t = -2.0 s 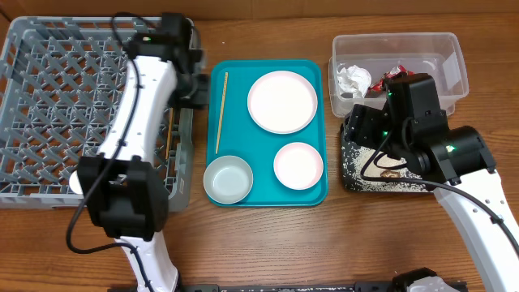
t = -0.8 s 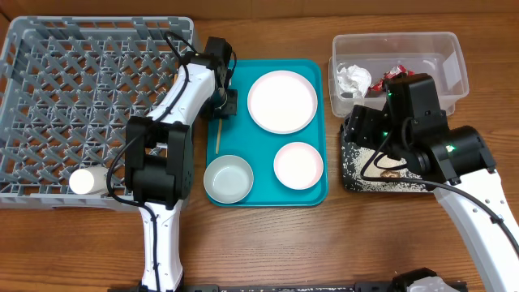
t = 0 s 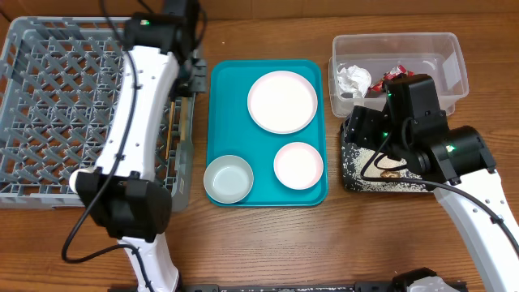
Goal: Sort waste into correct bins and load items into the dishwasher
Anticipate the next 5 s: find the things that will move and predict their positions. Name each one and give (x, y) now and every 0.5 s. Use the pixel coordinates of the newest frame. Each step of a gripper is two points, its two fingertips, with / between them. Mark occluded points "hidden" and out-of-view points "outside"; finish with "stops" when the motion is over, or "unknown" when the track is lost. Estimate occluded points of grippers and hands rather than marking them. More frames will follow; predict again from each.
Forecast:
wooden chopstick: (184, 98) (168, 116) (170, 116) (172, 116) (172, 116) (172, 116) hidden hidden (172, 116) stops
small pink bowl: (298, 165) (298, 165) (298, 165) (298, 165) (298, 165) (291, 159) (274, 144) (256, 128) hidden (99, 96) (102, 92)
robot's left gripper: (182, 92)/(182, 92) (165, 116)/(168, 116) (168, 118)/(171, 118) (202, 88)/(243, 97) (253, 146)/(276, 148) (268, 159)/(281, 160) (273, 160)/(273, 160) (250, 140)/(250, 140) (103, 100)/(103, 100) (85, 96)/(85, 96) (93, 93)/(93, 93)

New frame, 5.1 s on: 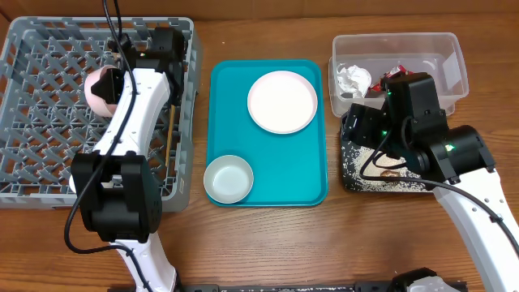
small pink bowl: (103, 92) (108, 90) (116, 92) (126, 96) (135, 99) (149, 105) (149, 105) (149, 105) (149, 105) (149, 105) hidden
pale grey bowl: (228, 179) (228, 179) (228, 179) (228, 179) (228, 179) (228, 179) (228, 179) (234, 179) (248, 178) (212, 140) (86, 89)
robot's left gripper: (94, 91)/(94, 91) (101, 91)/(101, 91) (100, 88)/(100, 88) (107, 88)/(108, 88) (134, 87)/(146, 92) (160, 86)/(178, 93) (199, 132)/(225, 135) (198, 185)/(216, 183) (227, 182)/(229, 182) (195, 134)/(195, 134) (64, 107)/(65, 107)

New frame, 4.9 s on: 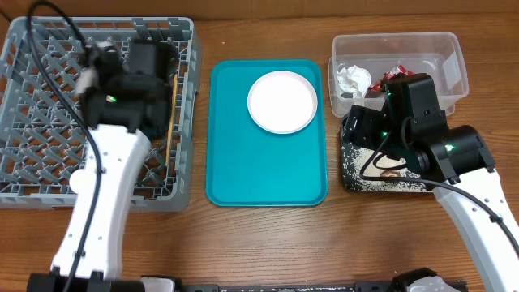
pale grey bowl: (94, 88) (54, 94) (55, 91) (68, 90) (80, 88) (85, 84) (86, 83) (86, 83) hidden hidden hidden
robot's left gripper: (81, 103)/(81, 103) (31, 108)/(31, 108) (42, 91)/(42, 91) (54, 90)/(54, 90) (67, 85)/(71, 86) (87, 95)/(92, 97) (87, 99)/(94, 101) (72, 84)/(89, 84) (67, 85)/(85, 82) (86, 79)/(106, 77) (91, 82)/(108, 81)

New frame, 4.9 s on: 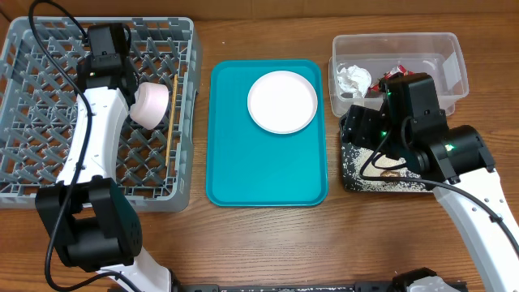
pale pink plate: (282, 102) (282, 102) (282, 102) (282, 102) (268, 104) (226, 84) (109, 68) (24, 73) (32, 74) (40, 81) (47, 92)
robot's left gripper: (85, 81)/(106, 79) (118, 92)/(127, 92) (216, 80)/(253, 95) (250, 114)/(264, 113) (257, 127)/(257, 127) (176, 78)/(176, 78) (35, 68)/(35, 68) (11, 78)/(11, 78) (13, 75)/(13, 75) (1, 76)/(1, 76) (24, 82)/(26, 83)
robot's right gripper: (346, 123)/(377, 135) (346, 123)/(376, 135) (346, 125)/(377, 137) (346, 128)/(378, 140) (347, 133)/(379, 145) (348, 134)/(379, 146) (347, 131)/(379, 143) stops

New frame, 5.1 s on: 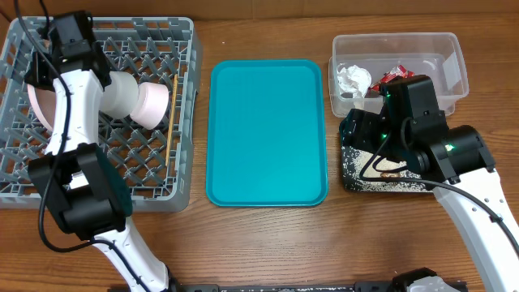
pale pink plate: (48, 94) (75, 85) (79, 87) stops
robot's left gripper: (27, 79)/(31, 80) (71, 54)/(99, 68) (91, 45)/(137, 56) (133, 112)/(189, 120) (144, 121)/(201, 123) (154, 118)/(209, 119) (164, 115)/(216, 116) (171, 114)/(220, 115) (173, 114)/(222, 115) (173, 114)/(222, 115) (154, 115)/(205, 116)
robot's right gripper: (346, 128)/(378, 140) (346, 127)/(377, 139) (346, 127)/(378, 139) (343, 110)/(383, 124) (368, 111)/(411, 123) (375, 108)/(419, 122) (420, 112)/(461, 132) (410, 151)/(444, 162) (403, 154)/(434, 163) (397, 158)/(428, 169) (397, 158)/(428, 169)

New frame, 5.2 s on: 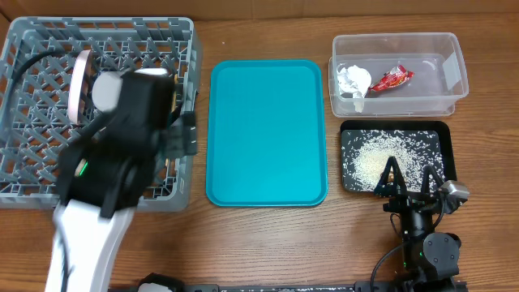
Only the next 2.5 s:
robot's left gripper: (126, 128)/(181, 125) (94, 129)/(154, 124) (111, 163)/(164, 159) (129, 166)/(176, 162) (138, 173)/(183, 170) (138, 173)/(183, 170)

